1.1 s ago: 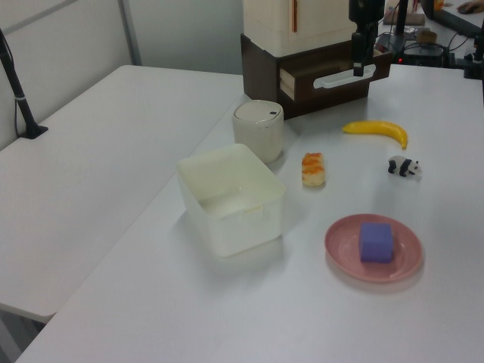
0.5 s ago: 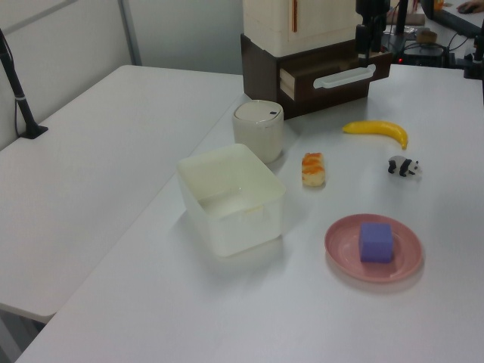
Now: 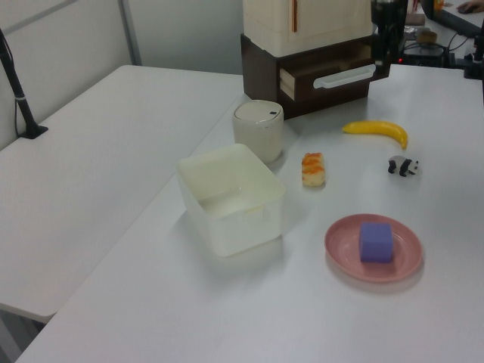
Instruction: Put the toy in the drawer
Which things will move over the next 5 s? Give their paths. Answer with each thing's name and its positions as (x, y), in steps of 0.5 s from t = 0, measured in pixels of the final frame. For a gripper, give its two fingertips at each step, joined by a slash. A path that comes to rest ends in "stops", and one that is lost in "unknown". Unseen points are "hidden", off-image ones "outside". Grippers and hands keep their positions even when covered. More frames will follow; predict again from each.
toy panda: (404, 166) (404, 166) (404, 166) (404, 166) (397, 153) (376, 110) (355, 67) (337, 46) (321, 64) stops
gripper: (393, 58)/(380, 72) (415, 106)/(404, 120) (412, 137)/(400, 148) (403, 157)/(396, 165) (400, 155)/(395, 160) (375, 105)/(370, 109) (356, 59)/(350, 63) (342, 34)/(336, 39) (342, 42)/(332, 50) (338, 38)/(323, 50) (326, 68)/(314, 81)

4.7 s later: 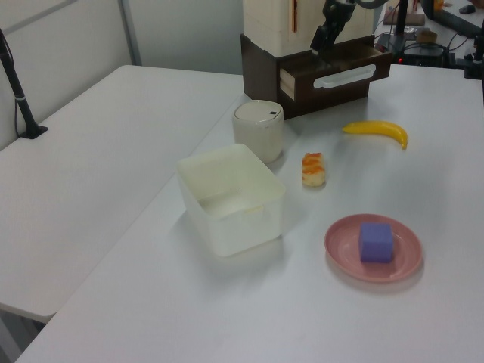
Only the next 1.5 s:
gripper: (328, 48)/(314, 61) (332, 73)/(321, 88) (355, 56)/(343, 71) (357, 58)/(345, 73)

